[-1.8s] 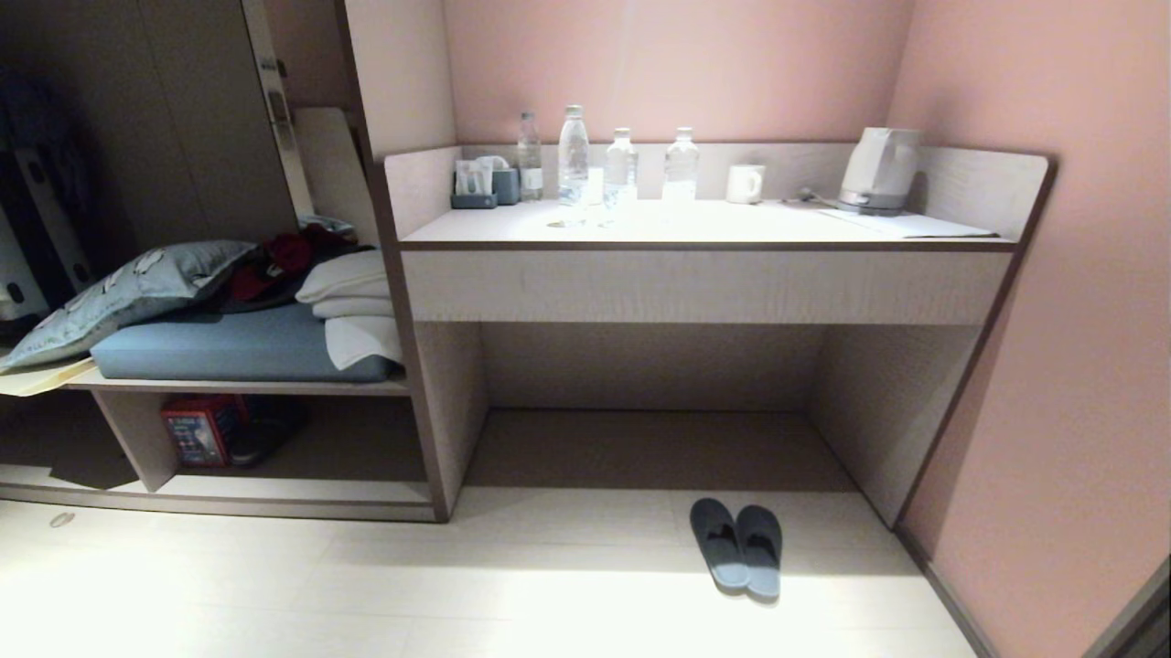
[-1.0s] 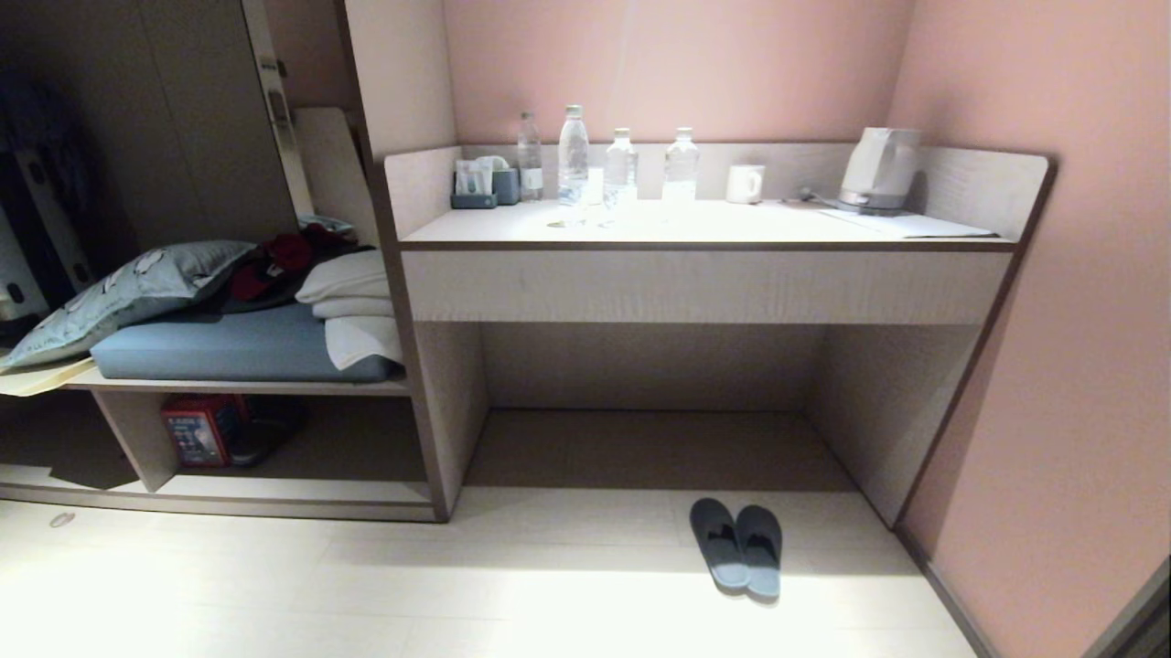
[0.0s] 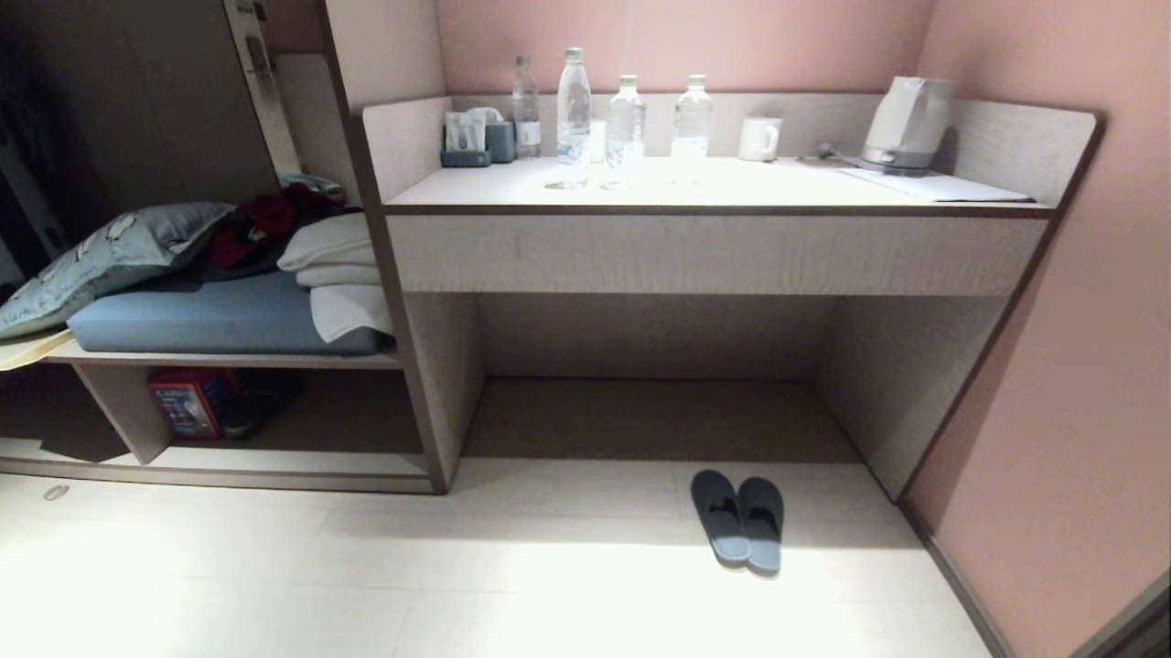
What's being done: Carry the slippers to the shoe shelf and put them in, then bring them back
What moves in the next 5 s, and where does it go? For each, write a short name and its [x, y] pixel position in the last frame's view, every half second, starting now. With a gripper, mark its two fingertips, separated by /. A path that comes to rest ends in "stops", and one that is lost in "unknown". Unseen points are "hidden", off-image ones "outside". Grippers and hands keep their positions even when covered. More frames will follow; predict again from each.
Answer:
pair of grey-blue slippers: [737, 521] [741, 490] [747, 461] [753, 431] [763, 402] [774, 373] [786, 342] [802, 310] [825, 276] [851, 239] [886, 199]

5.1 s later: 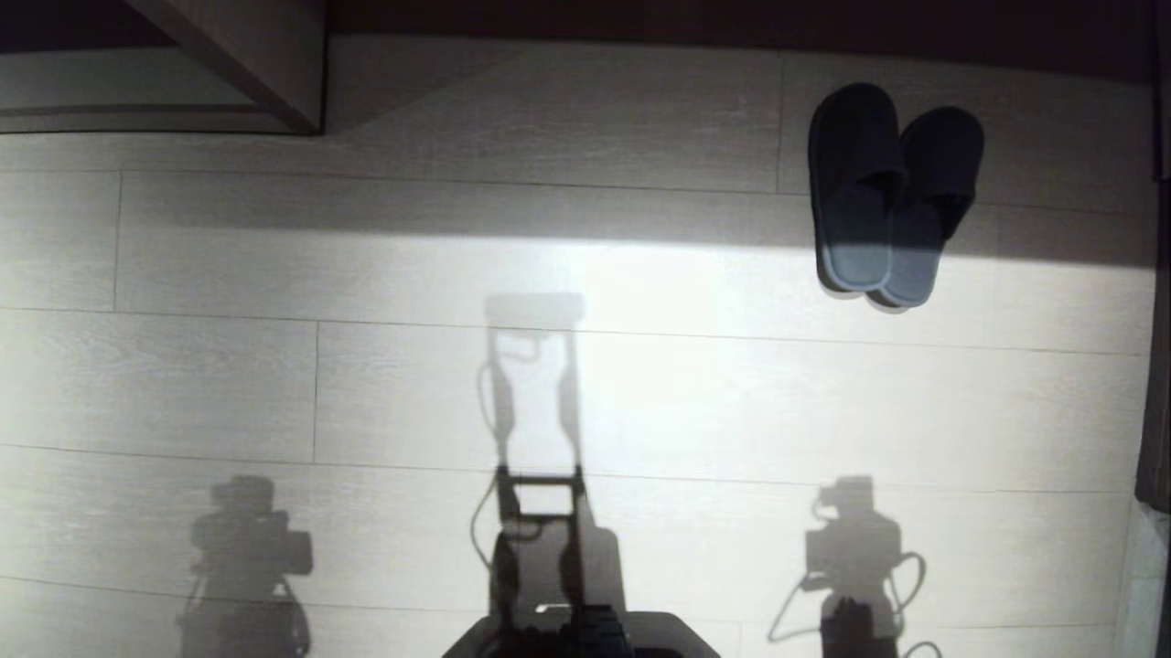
pair of grey-blue slippers: [891, 194] [942, 145] [992, 106] stops
robot's right gripper: outside outside outside outside outside outside outside outside outside [1111, 313]/[1114, 313] [1096, 264]/[1099, 264]

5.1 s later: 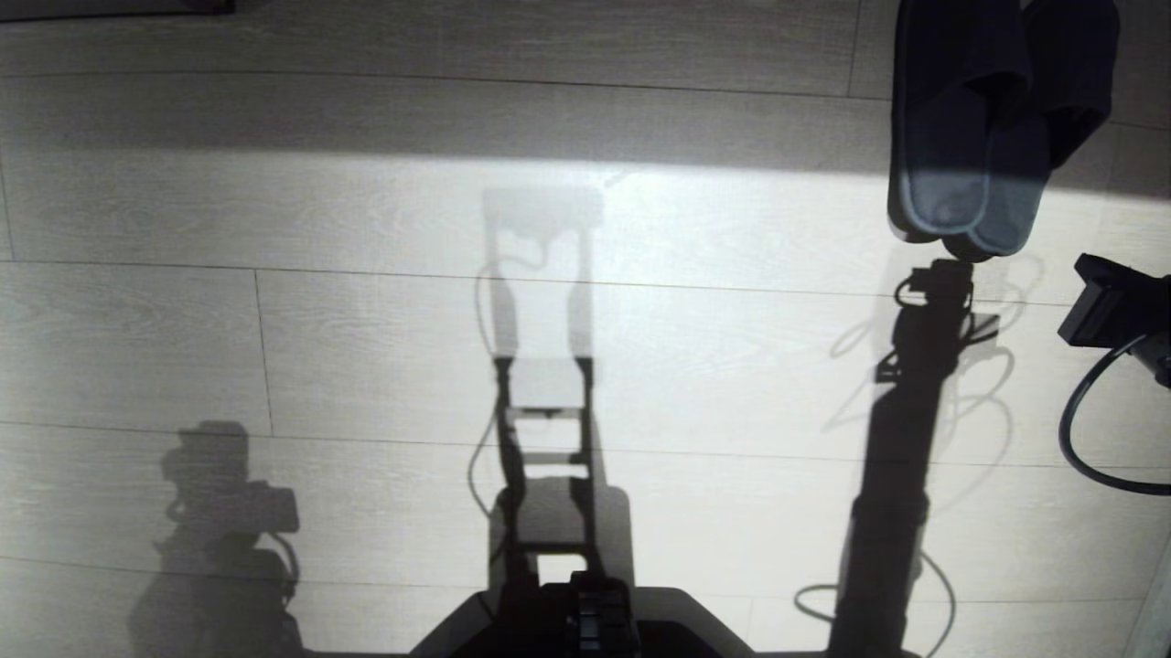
robot's right gripper: [1095, 260]/[1099, 260] [1100, 205]/[1104, 205] [1104, 155]/[1108, 156] [1099, 118]/[1103, 118] [1102, 101]/[1105, 101] [1073, 82]/[1140, 89] [1030, 82]/[1129, 95] [979, 111]/[1080, 127] [955, 134]/[1056, 149] [951, 119]/[1053, 135] [954, 96]/[1057, 113]

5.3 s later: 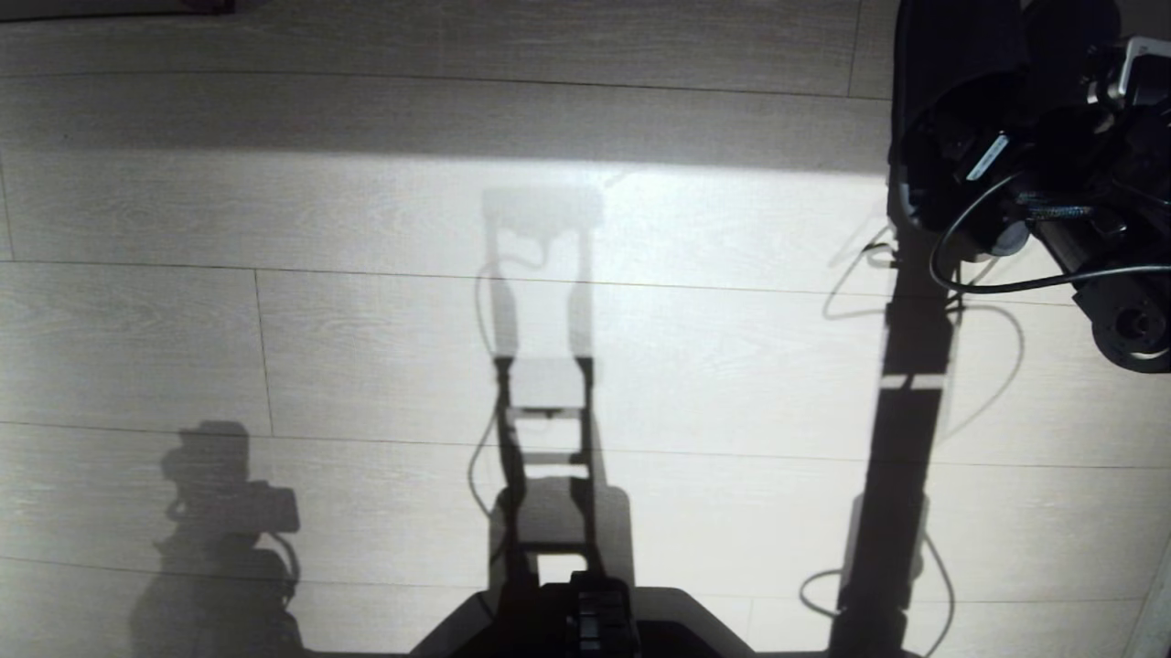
pair of grey-blue slippers: [995, 102] [995, 102] [995, 102] [995, 102] [995, 102] [997, 102] [999, 101] [1001, 99] [1014, 90] [1036, 73] [1058, 57]
robot's right gripper: [952, 106]/[1053, 122] [956, 118]/[1057, 133] [958, 101]/[1060, 116] [947, 96]/[1045, 111] [940, 88]/[1036, 102] [938, 88]/[1033, 101] [957, 88]/[1019, 97] [969, 89]/[1010, 96] [996, 84]/[1008, 86] [1042, 58]/[1045, 58] [1070, 38]/[1073, 39]

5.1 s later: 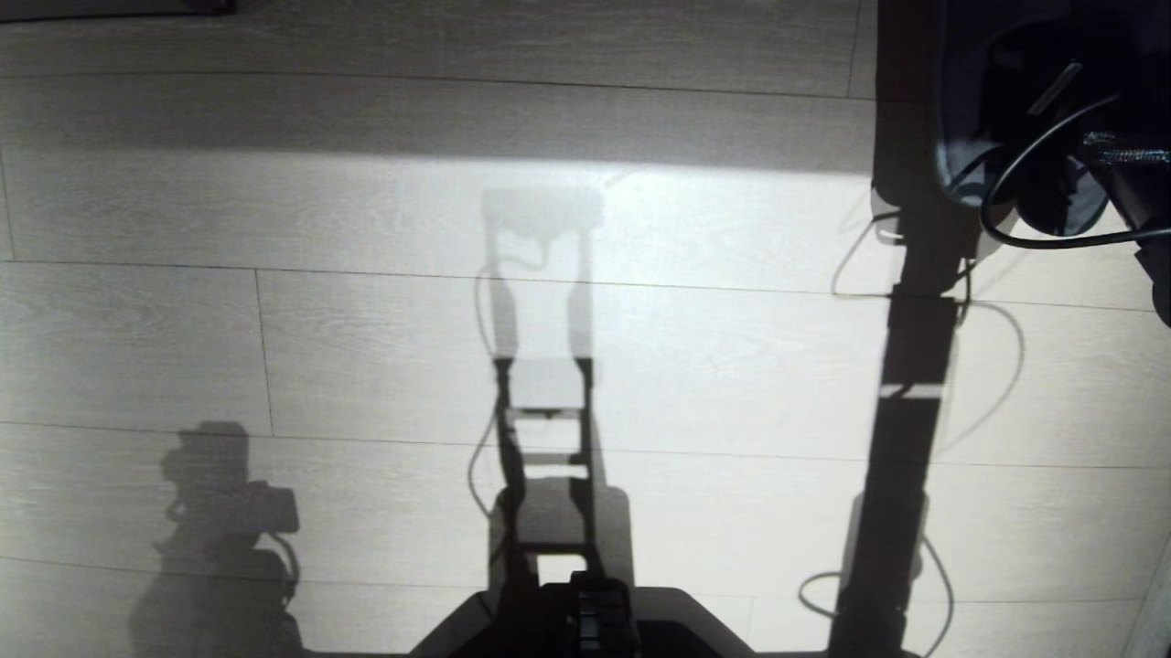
pair of grey-blue slippers: [1061, 55] [1098, 127] [1126, 237] [1124, 441] [1105, 567] [1106, 603] stops
robot's right gripper: [1074, 37]/[1078, 37] [1103, 104]/[1106, 104] outside outside outside outside stops

